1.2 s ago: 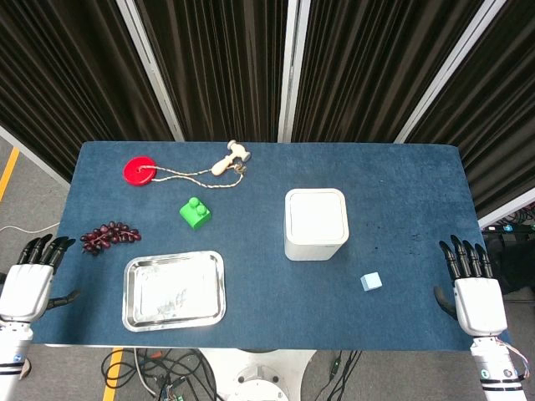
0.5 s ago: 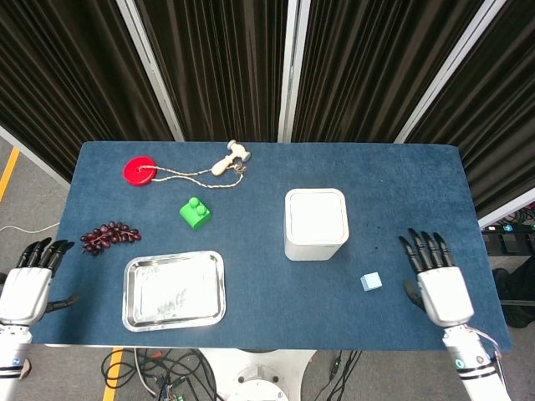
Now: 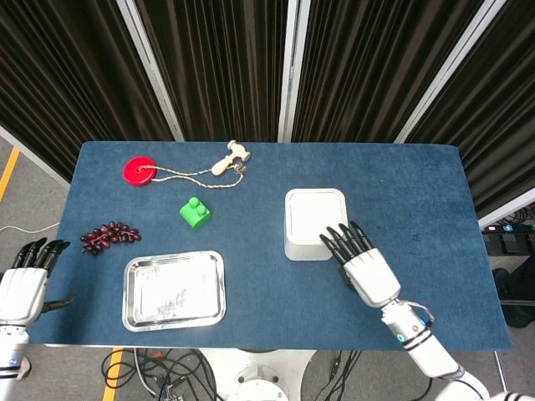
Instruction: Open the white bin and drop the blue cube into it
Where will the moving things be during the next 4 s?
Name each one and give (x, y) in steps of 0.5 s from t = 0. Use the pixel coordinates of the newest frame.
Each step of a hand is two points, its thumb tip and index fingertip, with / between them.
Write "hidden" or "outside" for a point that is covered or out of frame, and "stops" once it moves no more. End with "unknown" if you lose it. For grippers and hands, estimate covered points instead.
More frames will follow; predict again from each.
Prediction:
white bin lid: (316, 216) (316, 216) (316, 214) (318, 185) stops
light blue cube: hidden hidden hidden (371, 282) (371, 282) (371, 283) (367, 276) (348, 247) (325, 221)
right robot hand: (340, 267)/(320, 236) (331, 267)/(311, 236) (333, 266)/(314, 235) (358, 265)/(343, 231) (391, 291)/(376, 254) (382, 295)/(369, 269) (367, 286)/(358, 268) (348, 256)/(338, 236) (326, 230)/(313, 206)

